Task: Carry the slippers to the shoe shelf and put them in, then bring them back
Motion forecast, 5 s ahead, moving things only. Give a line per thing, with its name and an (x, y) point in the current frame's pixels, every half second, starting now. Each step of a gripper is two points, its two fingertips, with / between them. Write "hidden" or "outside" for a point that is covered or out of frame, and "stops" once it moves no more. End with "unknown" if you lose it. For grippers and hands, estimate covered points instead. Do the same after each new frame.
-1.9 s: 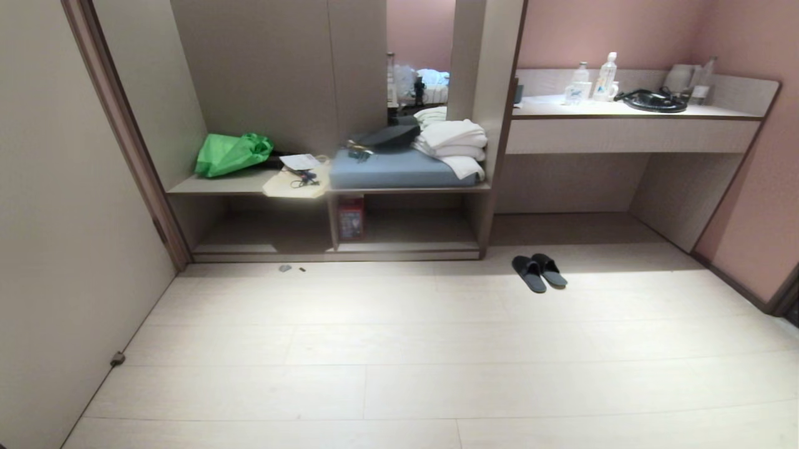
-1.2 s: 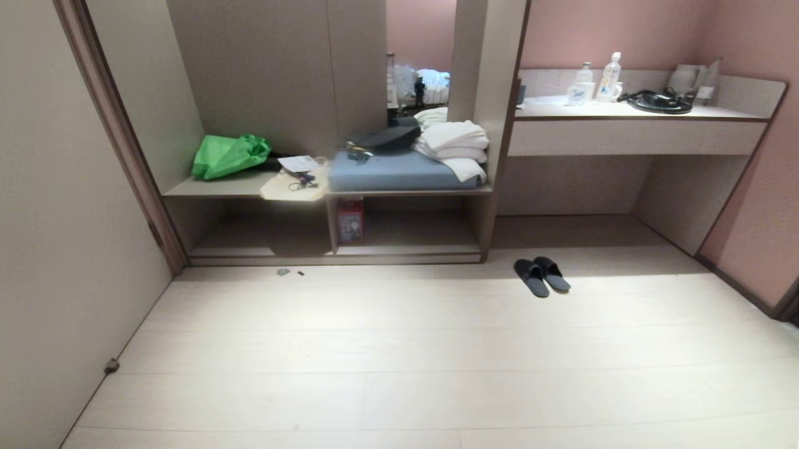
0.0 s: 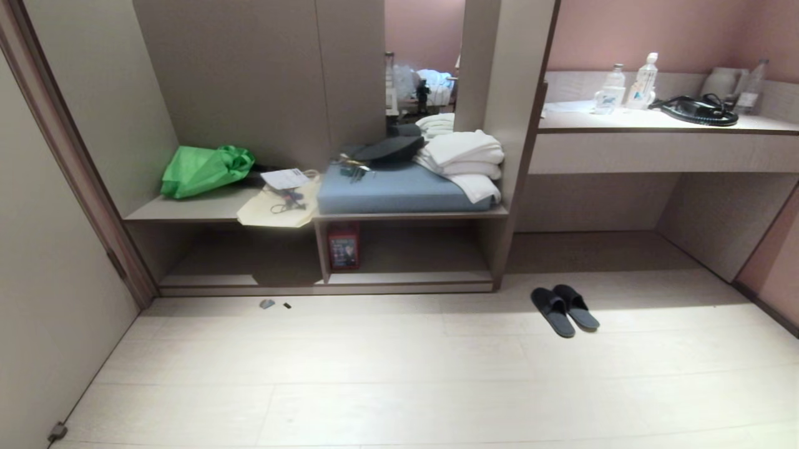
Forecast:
black slipper: (552, 312) (564, 331) (576, 349) (590, 373) (606, 399) (620, 423) (623, 428) (618, 429) (602, 431) (572, 433) (541, 435)
black slipper: (576, 307) (588, 324) (602, 344) (617, 367) (634, 391) (651, 416) (654, 420) (649, 422) (634, 424) (604, 426) (575, 428)

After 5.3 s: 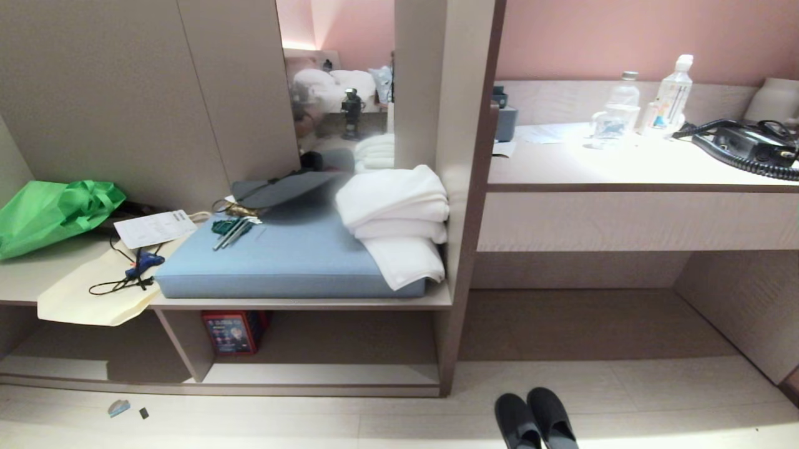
black slipper: (521, 437) (505, 437) (503, 432) (504, 420) (505, 404) (506, 388) (509, 370) (512, 352) (516, 336) (522, 320) (530, 304)
black slipper: (554, 429) (539, 431) (538, 426) (540, 413) (543, 396) (545, 380) (548, 362) (552, 345) (559, 329) (566, 312) (576, 296)

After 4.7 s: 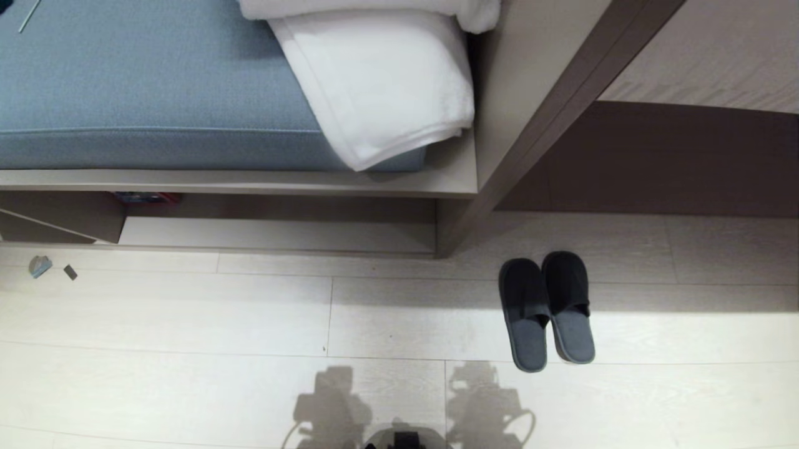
black slipper: (524, 314) (533, 298) (542, 283) (554, 268) (571, 253) (572, 252) stops
black slipper: (568, 307) (579, 291) (592, 276) (609, 260) (630, 246) stops
robot's right gripper: outside outside outside outside outside outside (710, 320)/(712, 320) (640, 297)/(665, 296) (607, 291)/(654, 291) (594, 275)/(646, 273) (588, 246)/(641, 243)

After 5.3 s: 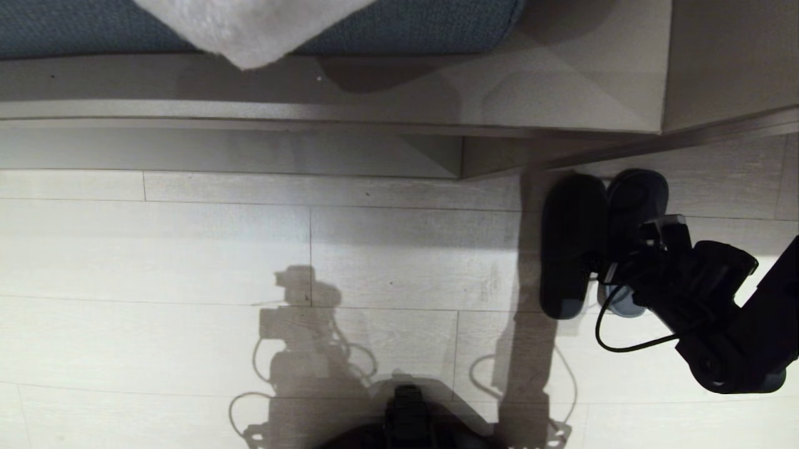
black slipper: (571, 244) (570, 237) (570, 235) (575, 234) (584, 239) (605, 254) (644, 288) (691, 325) (780, 362) hidden hidden
black slipper: (632, 242) (632, 234) (632, 231) (633, 229) (633, 231) (651, 242) (695, 268) (739, 294) hidden hidden hidden
robot's right gripper: (584, 243)/(637, 241) (582, 228)/(635, 225) (577, 227)/(629, 224) (586, 220)/(610, 218) (599, 223)/(601, 222) (627, 230)/(629, 229) (669, 252)/(672, 252) (713, 285)/(715, 284) outside outside outside

